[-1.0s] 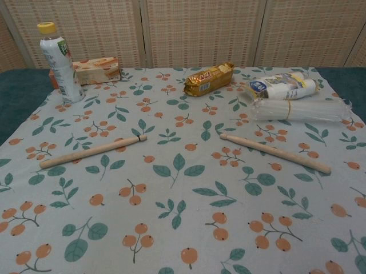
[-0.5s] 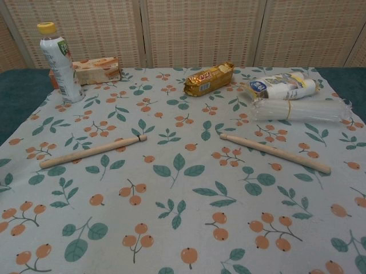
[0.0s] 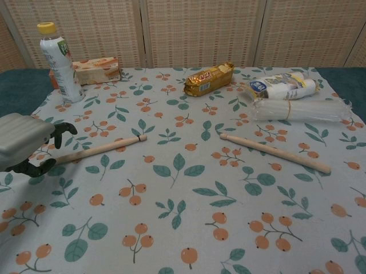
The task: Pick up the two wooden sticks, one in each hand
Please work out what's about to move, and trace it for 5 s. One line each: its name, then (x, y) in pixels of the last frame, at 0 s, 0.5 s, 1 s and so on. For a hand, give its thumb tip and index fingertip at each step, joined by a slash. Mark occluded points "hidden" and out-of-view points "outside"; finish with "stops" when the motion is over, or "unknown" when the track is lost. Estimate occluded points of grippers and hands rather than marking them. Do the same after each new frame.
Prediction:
wooden drumstick with black band: (93, 151) (93, 151) (93, 151) (93, 151) (95, 146) (97, 130) (98, 123) (96, 122) (97, 122) (96, 121) (93, 120)
left robot hand: (54, 162)/(75, 132) (67, 158)/(85, 137) (73, 160)/(83, 148) (76, 161)/(85, 149) (78, 158)/(86, 145) (80, 145)/(88, 132) (77, 138)/(87, 126) (76, 136)/(86, 123) (77, 136)/(87, 124) (76, 135)/(86, 122) (74, 134)/(84, 121)
right robot hand: outside outside outside outside outside outside outside (309, 161)/(301, 139) (302, 166)/(295, 146) (293, 165)/(290, 151) (291, 165)/(289, 155)

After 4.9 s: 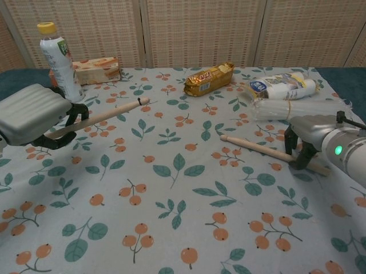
wooden drumstick with black band: (93, 120) (92, 119) (93, 119) (93, 119) (94, 120) (91, 120) (86, 106) (112, 95) (140, 96) (142, 98) (115, 96)
plain wooden drumstick: (276, 154) (278, 156) (278, 156) (282, 154) (288, 156) (292, 146) (268, 122) (218, 102) (190, 96) (192, 99) (212, 106)
left robot hand: (74, 134)/(84, 122) (73, 133)/(83, 121) (73, 134)/(83, 121) (74, 134)/(84, 121) (74, 135)/(84, 122) (72, 134)/(82, 121) (69, 120)/(78, 107) (93, 112)/(102, 98) (120, 115)/(129, 100) (121, 116)/(130, 101) (96, 112)/(105, 99)
right robot hand: (290, 164)/(289, 154) (293, 166)/(291, 156) (297, 163)/(293, 153) (298, 162)/(296, 153) (303, 165)/(301, 155) (307, 157)/(305, 147) (288, 137)/(285, 125) (243, 123)/(240, 110) (213, 119)/(212, 107) (214, 121)/(213, 109) (234, 124)/(232, 113)

